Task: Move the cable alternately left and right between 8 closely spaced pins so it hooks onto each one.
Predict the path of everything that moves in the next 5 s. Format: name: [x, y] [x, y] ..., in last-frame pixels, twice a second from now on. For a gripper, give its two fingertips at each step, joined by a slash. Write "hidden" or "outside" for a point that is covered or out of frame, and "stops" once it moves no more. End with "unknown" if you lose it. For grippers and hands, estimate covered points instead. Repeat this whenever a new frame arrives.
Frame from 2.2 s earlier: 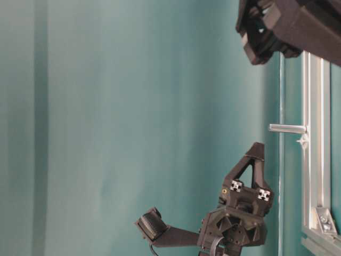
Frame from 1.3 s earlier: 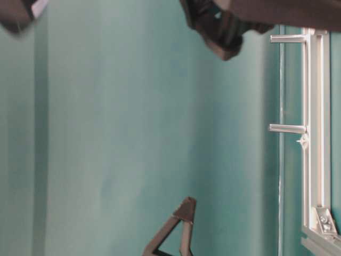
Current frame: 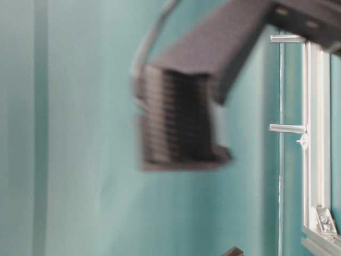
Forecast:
robot's right gripper: outside outside outside outside outside outside outside outside outside outside [319, 19]/[322, 4]

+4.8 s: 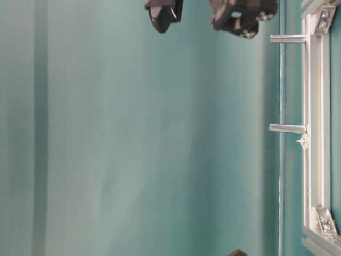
white cable with connector: hidden [332, 28] [333, 72] [336, 86] hidden hidden hidden hidden hidden hidden hidden
robot's right gripper: outside [318, 57]/[321, 43] [318, 104]/[321, 90] [321, 111]/[325, 96] outside outside outside outside outside outside outside

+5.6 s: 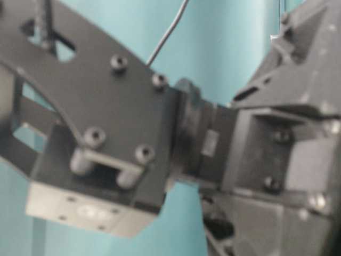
white cable with connector: hidden hidden hidden hidden hidden [336, 191] [334, 215] [334, 239] hidden hidden hidden
robot's right gripper: outside outside outside outside outside [322, 201]/[325, 184] [315, 226]/[318, 210] outside/[326, 240] outside/[336, 253] outside outside

